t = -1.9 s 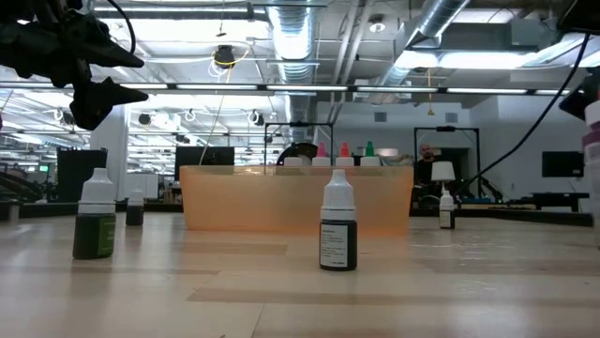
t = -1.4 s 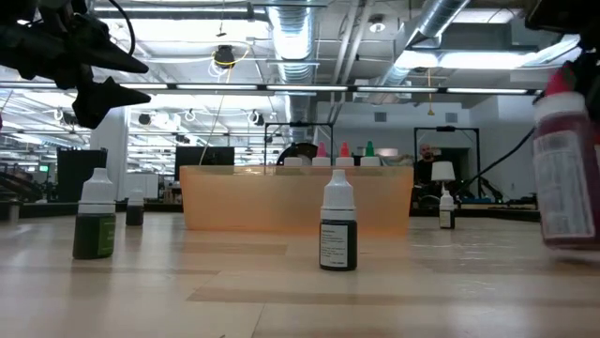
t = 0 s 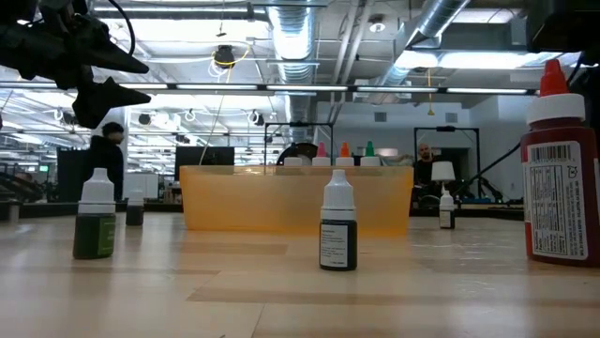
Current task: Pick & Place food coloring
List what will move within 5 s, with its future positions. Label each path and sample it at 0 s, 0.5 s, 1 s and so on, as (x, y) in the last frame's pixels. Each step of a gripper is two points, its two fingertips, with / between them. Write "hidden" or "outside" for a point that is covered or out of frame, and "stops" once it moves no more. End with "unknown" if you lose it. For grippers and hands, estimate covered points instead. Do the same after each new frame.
large red food coloring bottle: (561, 172) (561, 172) (561, 172) (561, 172) (561, 172) (552, 173) (525, 168) (492, 153) (452, 129) (400, 91) (348, 53)
robot's left gripper: (151, 98)/(148, 71) (151, 98)/(148, 71) (151, 98)/(148, 71) (151, 98)/(148, 71) (151, 99)/(149, 72) (151, 99)/(149, 73) (151, 99)/(149, 73) (151, 100)/(150, 72) (153, 95)/(152, 67) (155, 94)/(159, 70) (160, 80)/(159, 49)
robot's right gripper: outside/(594, 160) outside/(572, 175) outside/(563, 154) outside/(545, 144) outside/(552, 179) (552, 145)/(509, 180) (540, 144)/(501, 177) (505, 147)/(488, 165) (416, 76)/(408, 100) (333, 26)/(332, 45) (314, 13)/(316, 30)

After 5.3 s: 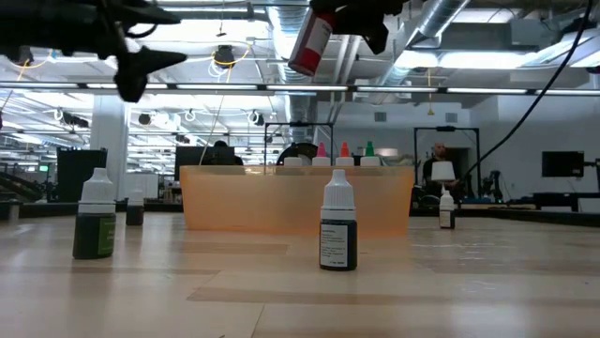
large red food coloring bottle: (317, 30) (316, 33) (315, 37) (313, 43) (309, 55) (306, 50) (306, 50) (306, 50) (306, 50) (307, 54) (291, 72)
robot's left gripper: (189, 54)/(182, 21) (263, 34)/(263, 5) (298, 11)/outside (321, 14)/outside (323, 21)/(326, 0) (322, 21)/outside (325, 15)/outside (326, 11)/outside (336, 18)/(337, 9) (336, 15)/(336, 11) (324, 38)/(324, 34)
robot's right gripper: (313, 12)/(315, 29) (313, 13)/(316, 31) (313, 13)/(316, 32) (310, 23)/(313, 41) (302, 32)/(306, 49) (300, 28)/(304, 45) (300, 28)/(304, 45) (300, 28)/(304, 45) (301, 31)/(305, 48) (302, 28)/(306, 46) (307, 26)/(310, 52)

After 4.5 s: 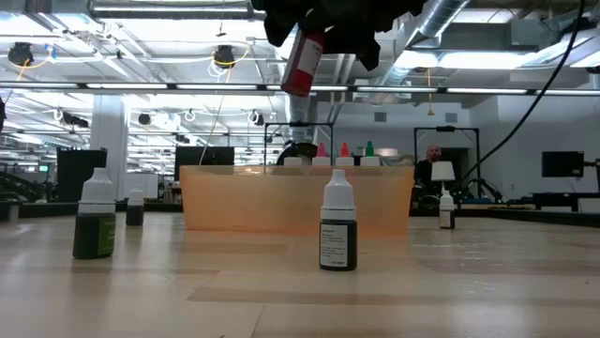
large red food coloring bottle: (307, 54) (291, 72) (274, 90) (263, 100) (255, 114) (258, 134) (262, 152) (263, 167) (265, 178) stops
robot's left gripper: (336, 15)/(336, 11) (324, 38)/(324, 34) (304, 66)/(305, 65) (276, 71)/(277, 69) (269, 87)/(271, 85) (260, 99)/(262, 97) (276, 119)/(277, 117) (276, 138)/(278, 137) (277, 144)/(280, 143) stops
robot's right gripper: (302, 28)/(306, 46) (307, 26)/(310, 52) (337, 55)/(338, 81) (367, 68)/(364, 93) (409, 83)/(402, 105) (428, 49)/(428, 70) (465, 19)/(465, 49) (468, 19)/(469, 49) stops

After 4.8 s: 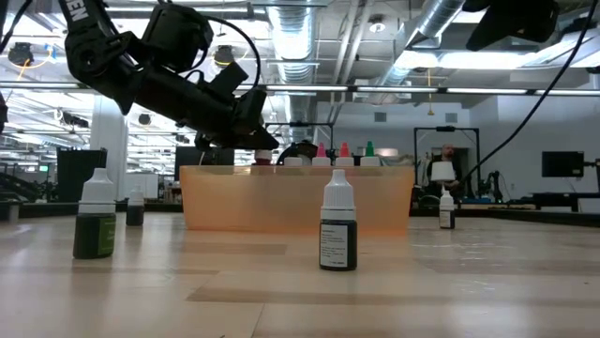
robot's left gripper: (275, 144)/(278, 143) (277, 149)/(280, 148) (275, 151)/(278, 150) (274, 149)/(281, 148) (267, 97)/(279, 93) (217, 66)/(225, 57) (182, 77)/(188, 67) (182, 79)/(187, 68) (182, 79)/(185, 65) (178, 54)/(174, 36) (165, 62)/(157, 42)
robot's right gripper: (468, 18)/(470, 48) (467, 17)/(469, 48) (467, 16)/(468, 47) (458, 23)/(460, 51) (460, 26)/(461, 53) (487, 46)/(489, 60) (493, 30)/(491, 41) (487, 13)/(488, 25) (488, 9)/(485, 21) outside/(489, 7) (498, 22)/(487, 44)

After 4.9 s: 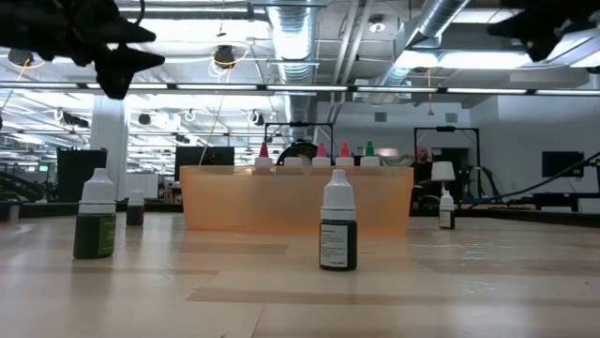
robot's left gripper: (165, 57)/(156, 37) (165, 85)/(156, 65) (165, 85)/(156, 64) (165, 88)/(156, 67) (164, 89)/(156, 69) (164, 90)/(156, 69) (164, 93)/(155, 73) (163, 97)/(155, 77) stops
robot's right gripper: (498, 10)/(488, 33) (491, 59)/(482, 80) (470, 133)/(469, 148) (452, 143)/(455, 160) (446, 135)/(449, 153) (463, 137)/(460, 146) (461, 180)/(458, 183) (447, 197)/(446, 199) (447, 206)/(446, 206) (448, 228)/(447, 226) (447, 226)/(446, 224)

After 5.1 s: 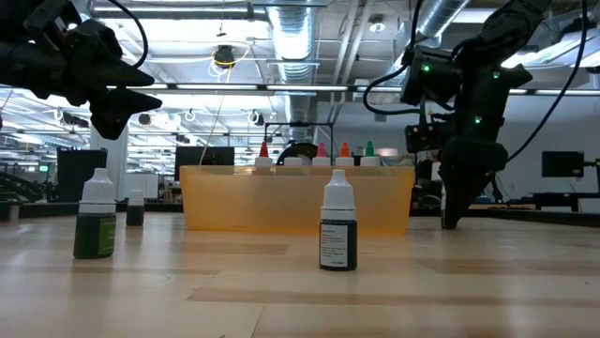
small dark bottle with white cap: (448, 211) (448, 211) (448, 211) (447, 211) (447, 211) (444, 208) (437, 200) (430, 164) (394, 97) (377, 78) (367, 138)
robot's right gripper: (447, 226)/(446, 224) (448, 226)/(447, 225) (438, 218)/(437, 217) (447, 220)/(446, 219) (447, 220)/(446, 219) (447, 220)/(446, 219) (435, 210)/(435, 210) (430, 173)/(429, 174) (385, 87)/(385, 92) (374, 85)/(378, 90) (360, 145)/(363, 147)

